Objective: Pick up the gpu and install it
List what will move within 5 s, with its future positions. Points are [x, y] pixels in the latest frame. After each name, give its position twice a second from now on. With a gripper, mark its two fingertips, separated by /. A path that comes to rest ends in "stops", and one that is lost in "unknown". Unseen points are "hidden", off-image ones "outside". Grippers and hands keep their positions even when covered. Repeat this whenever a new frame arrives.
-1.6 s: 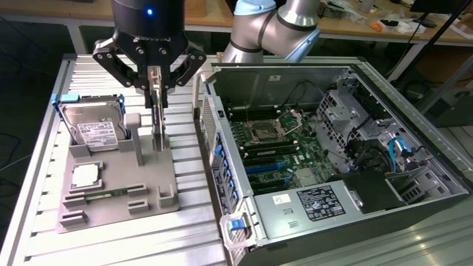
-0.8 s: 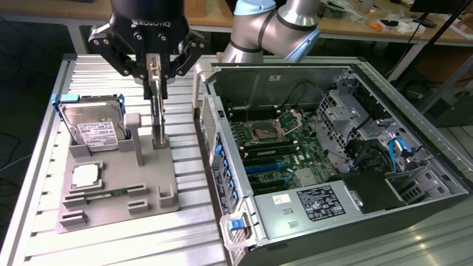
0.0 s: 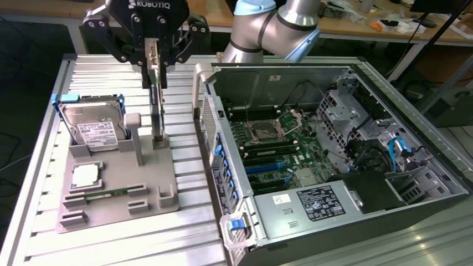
graphics card with black fan: [156, 92] [159, 90] [163, 88] [167, 86] [170, 84] [176, 83] [184, 83] [197, 84] [212, 86] [225, 87] [239, 88]
gripper: [162, 84]/[149, 84] [161, 78]/[148, 78] [161, 78]/[148, 78] [167, 78]/[154, 78] [174, 78]/[161, 78] [182, 78]/[169, 78] [188, 78]/[175, 78] [200, 79]/[188, 79] [218, 80]/[207, 80] [233, 81]/[222, 82] [247, 82]/[237, 83]

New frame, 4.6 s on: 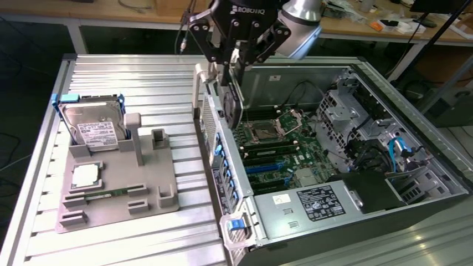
graphics card with black fan: [228, 87] [242, 88] [256, 89] [271, 90] [283, 91] [294, 91] [305, 90] [312, 90] [317, 89] stops
gripper: [236, 82]/[225, 82] [250, 83]/[240, 83] [264, 83]/[254, 84] [277, 84]/[268, 84] [293, 85]/[283, 85] [304, 85]/[296, 85] [315, 85]/[307, 86] [326, 86]/[318, 86] stops

